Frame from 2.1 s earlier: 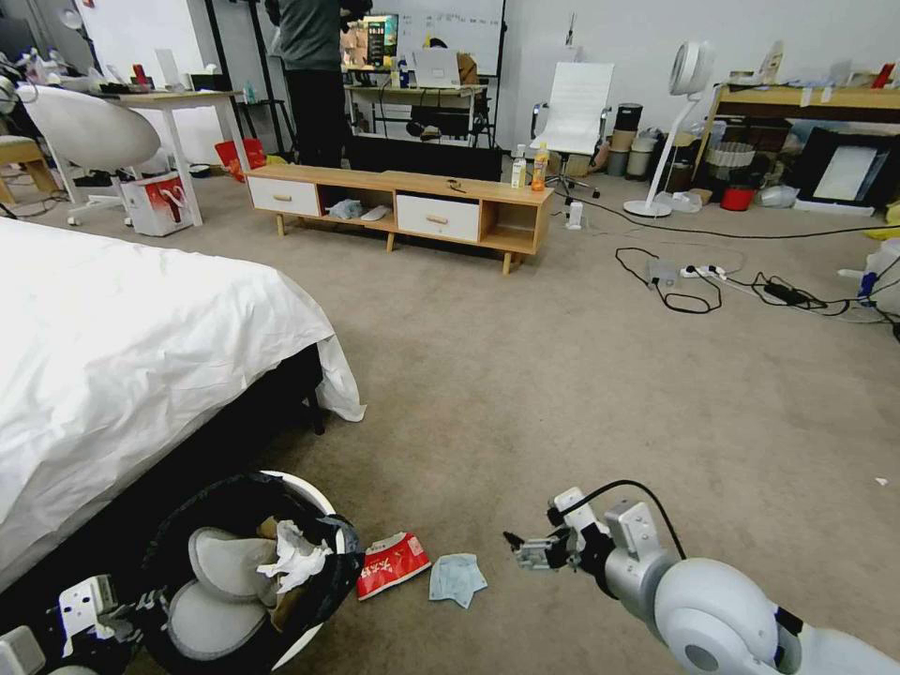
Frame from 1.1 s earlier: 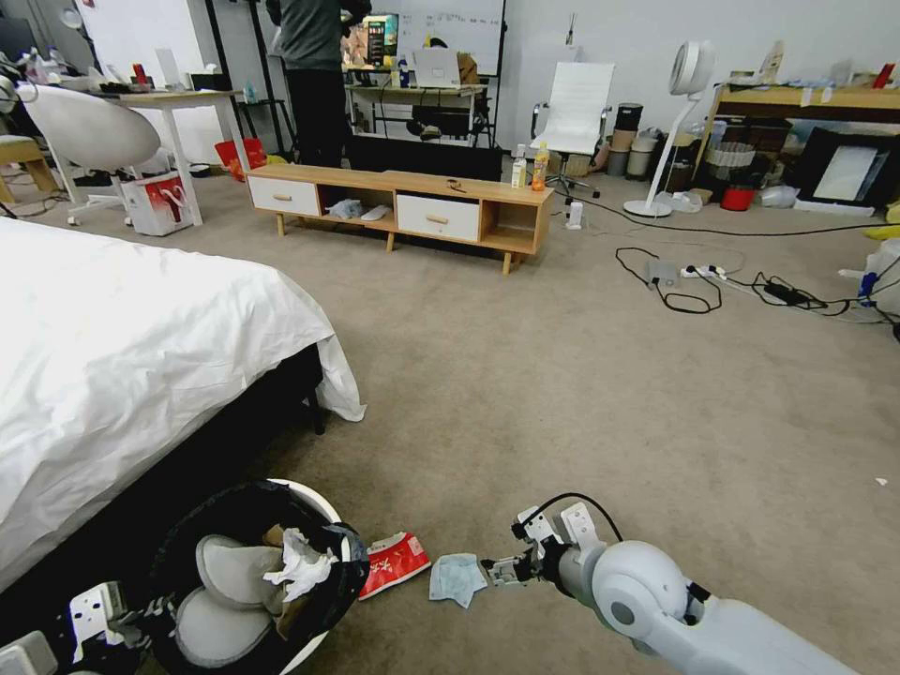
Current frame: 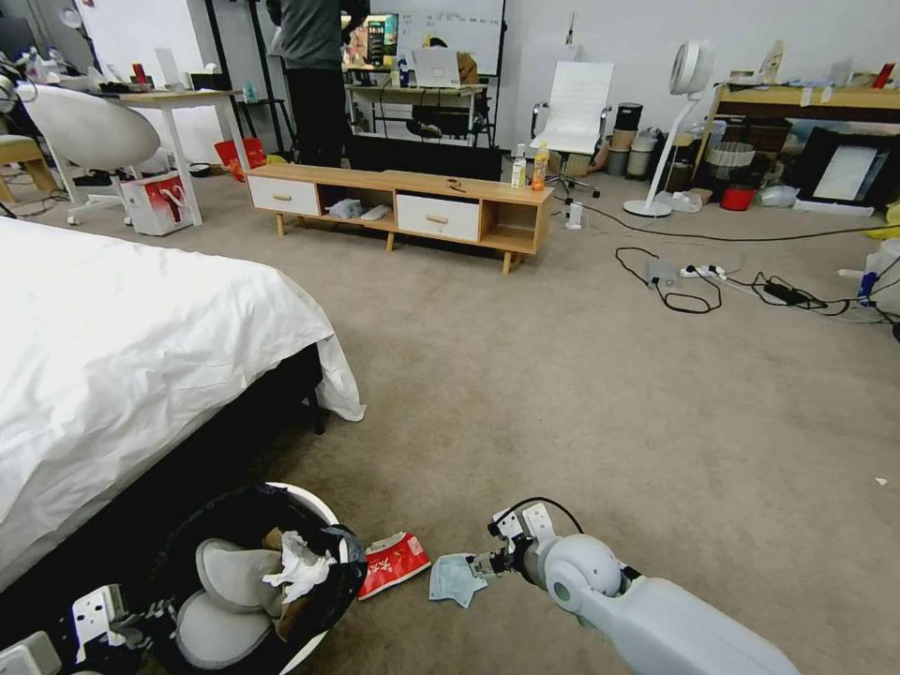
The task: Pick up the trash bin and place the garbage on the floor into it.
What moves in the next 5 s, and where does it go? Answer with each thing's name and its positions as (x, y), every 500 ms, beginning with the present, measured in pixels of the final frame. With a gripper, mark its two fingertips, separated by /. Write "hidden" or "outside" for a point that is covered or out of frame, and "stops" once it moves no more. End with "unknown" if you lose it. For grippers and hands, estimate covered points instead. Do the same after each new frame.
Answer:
robot's right gripper: (512, 539)/(469, 561) (498, 539)/(456, 562) (482, 542)/(441, 565) (477, 547)/(436, 570) (472, 552)/(432, 575) (479, 554)/(440, 577) (478, 555)/(439, 577) (478, 558)/(439, 580) (480, 559)/(442, 581) (475, 559)/(440, 581) (462, 565)/(446, 575)

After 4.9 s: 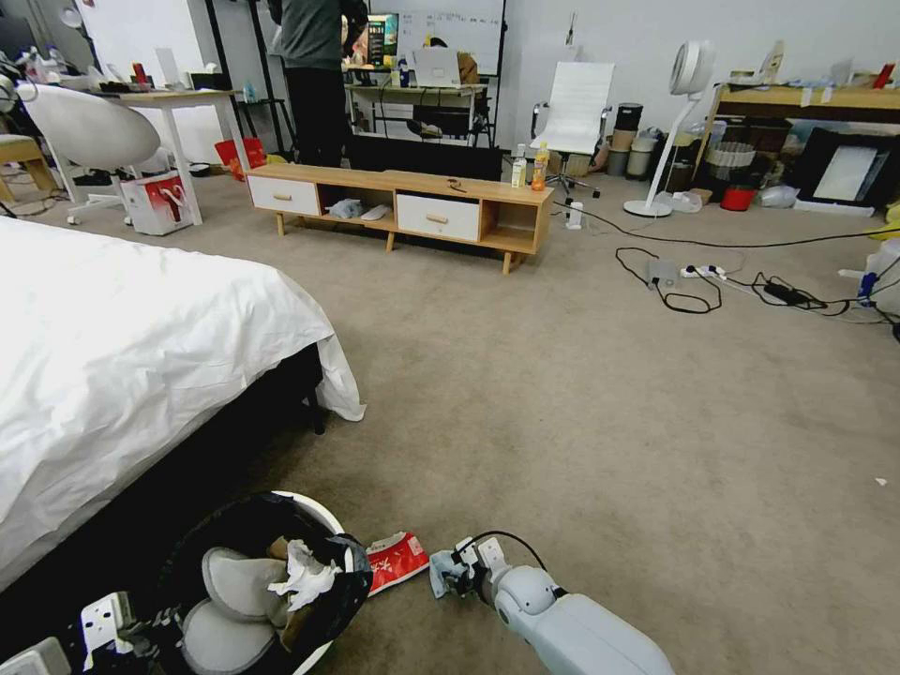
white trash bin with black liner: (264, 592) (266, 592) (267, 592) (269, 589) (260, 589) (260, 583) (251, 572) (242, 563) stops
light blue face mask: (449, 574) (444, 573) (446, 555) (478, 516) (463, 442) (404, 412) (336, 413) (238, 463) (195, 519) (219, 542) (252, 549)
robot's left gripper: (180, 602)/(181, 601) (181, 601)/(182, 601) (182, 602)/(184, 601) (185, 597)/(186, 596) (177, 597)/(178, 596) (174, 591)/(175, 590) (163, 579)/(164, 579) (153, 567)/(154, 566) (155, 564)/(156, 563) (157, 563)/(159, 562) (164, 565)/(165, 564)
robot's right gripper: (465, 564)/(445, 577) (449, 570)/(448, 570) (443, 559)/(443, 559) (481, 521)/(481, 522) (473, 448)/(472, 448) (412, 399)/(411, 399) (345, 406)/(344, 406) (258, 457)/(257, 457) (197, 516)/(196, 516) (233, 537)/(232, 538) (269, 541)/(268, 541)

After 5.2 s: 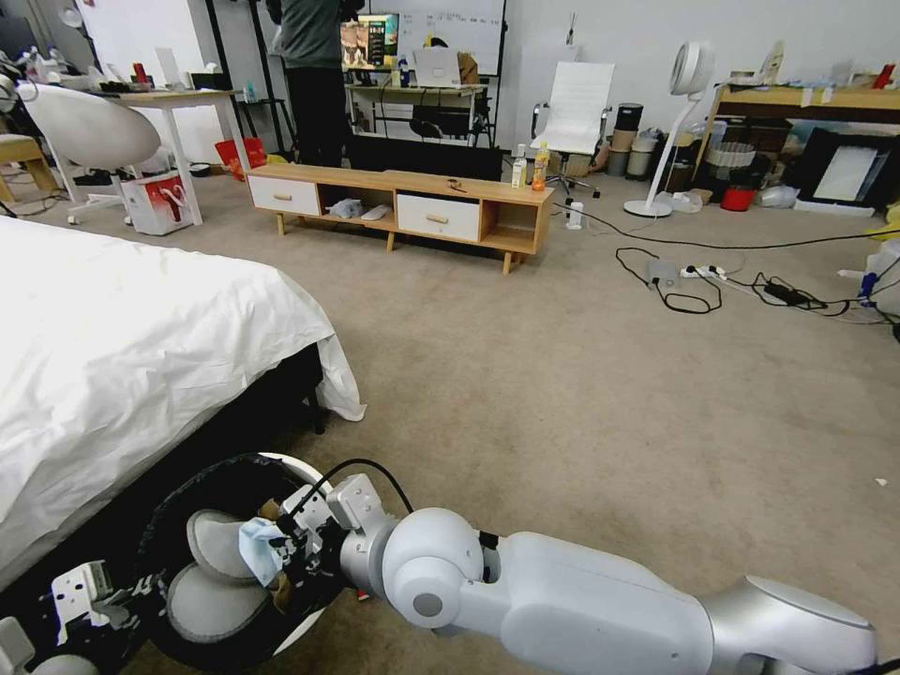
white trash bin with black liner: (249, 561) (251, 564) (253, 564) (253, 566) (251, 567) (250, 569) (247, 571) (245, 571) (247, 571) (256, 572) (264, 572)
light blue face mask: (263, 551) (275, 548) (272, 549) (267, 556) (267, 559) (267, 562) (267, 565) (263, 565) (266, 567) (274, 567) (282, 568)
robot's left gripper: (165, 565)/(166, 565) (166, 567)/(167, 567) (169, 567)/(171, 566) (169, 570)/(171, 569) (171, 572)/(173, 571) (168, 575)/(169, 575) (162, 578)/(164, 577) (155, 580)/(157, 580) (160, 581)/(161, 580) (179, 581)/(180, 580) (181, 579)/(182, 578)
robot's right gripper: (276, 545)/(275, 545) (286, 545)/(285, 545) (290, 529)/(274, 542) (303, 511)/(251, 553) (306, 499)/(240, 550) (338, 446)/(270, 490) (446, 346)/(381, 368) (616, 259)/(547, 262) (726, 303)/(636, 310) (756, 369)/(656, 371) (782, 373)/(679, 370)

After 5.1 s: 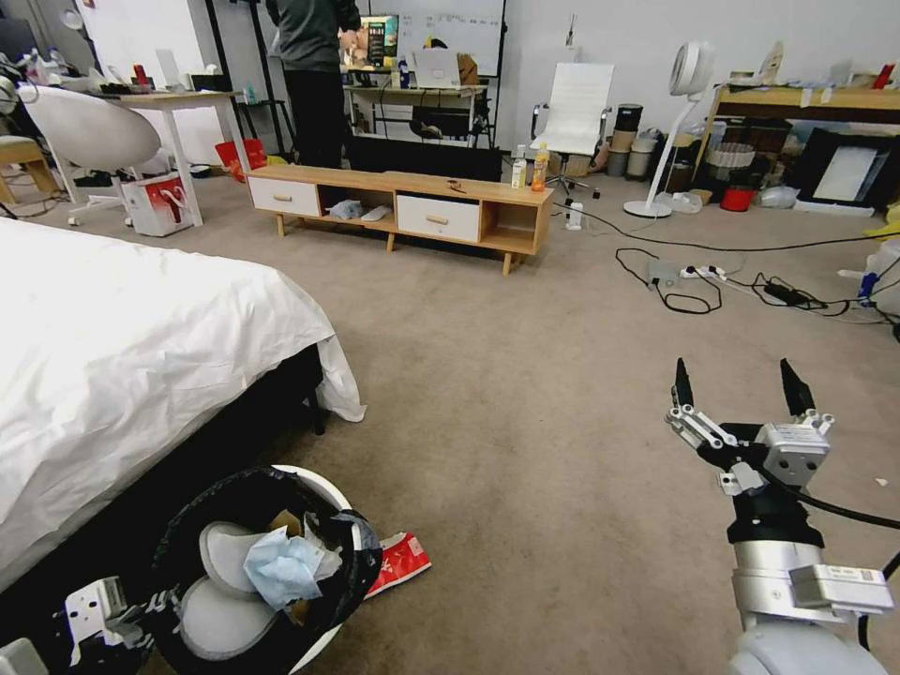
white trash bin with black liner: (266, 572) (265, 578) (262, 580) (258, 582) stops
light blue face mask: (284, 568) (282, 574) (279, 577) (275, 579) (271, 580) stops
flattened red paper cup: (392, 565) (392, 565) (392, 565) (392, 565) (390, 562) (387, 558) (388, 554) (410, 551) (431, 549) (444, 547) (454, 547)
robot's left gripper: (179, 579)/(180, 579) (176, 589)/(177, 588) (174, 591)/(176, 590) (168, 594)/(169, 593) (166, 595)/(168, 594) (154, 600)/(155, 599) stops
robot's right gripper: (783, 371)/(681, 368) (768, 374)/(671, 372) (748, 371)/(654, 373) (726, 372)/(636, 377) stops

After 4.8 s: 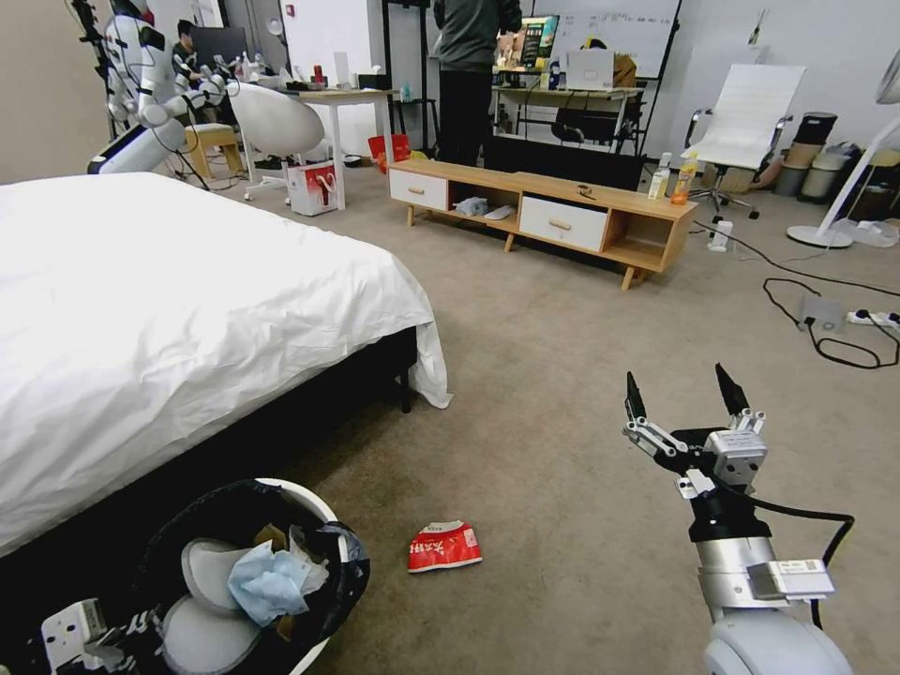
white trash bin with black liner: (252, 585) (252, 585) (252, 585) (251, 585) (246, 588) (241, 591) (236, 594) (244, 593) (253, 592) (259, 593) (260, 595)
light blue face mask: (269, 584) (267, 585) (267, 584) (266, 584) (262, 587) (256, 591) (251, 595) (259, 593) (267, 592) (274, 593) (276, 595)
flattened red paper cup: (444, 547) (469, 547) (474, 547) (475, 557) (476, 567) (477, 576) (478, 585) stops
robot's left gripper: (159, 600)/(160, 599) (158, 601)/(160, 600) (158, 600)/(159, 599) (157, 600)/(158, 599) (157, 599)/(159, 598) (158, 600)/(160, 599) (138, 612)/(139, 611) (153, 606)/(154, 605) (161, 604)/(162, 603) (169, 604)/(171, 603) (171, 607)/(173, 606)
robot's right gripper: (719, 374)/(631, 381) (721, 375)/(632, 382) (725, 375)/(635, 382) (723, 377)/(634, 385) (719, 378)/(631, 386) (711, 376)/(625, 386) (680, 363)/(600, 380) (589, 373)/(526, 394) (515, 436)/(465, 464) (497, 462)/(461, 508) (491, 482)/(474, 540)

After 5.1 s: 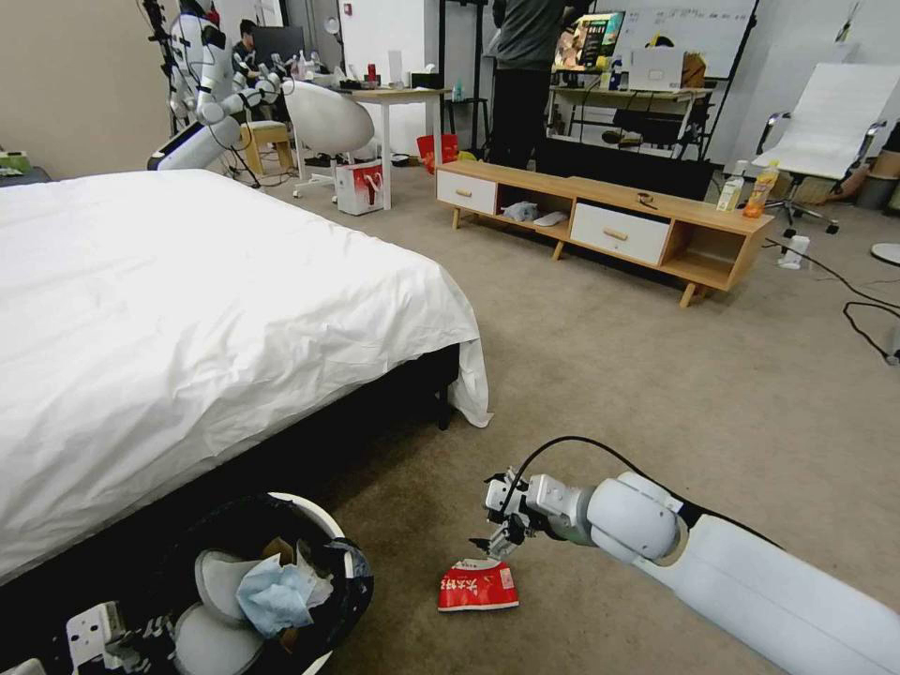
robot's left gripper: (171, 606)/(173, 605) (171, 611)/(173, 610) (175, 613)/(176, 612) (176, 615)/(178, 615) (176, 618)/(178, 617) (176, 621)/(177, 620) (176, 622)/(177, 622) (183, 620)/(184, 620) (185, 621)/(187, 620) (186, 619)/(187, 618) (191, 616)/(192, 615)
robot's right gripper: (489, 484)/(474, 542) (481, 503)/(470, 560) (490, 525)/(480, 580) (493, 526)/(483, 580) (495, 530)/(484, 581) (478, 532)/(467, 582) (463, 539)/(451, 590) (489, 550)/(478, 600) (478, 544)/(465, 592) (467, 554)/(458, 588) (470, 570)/(468, 577)

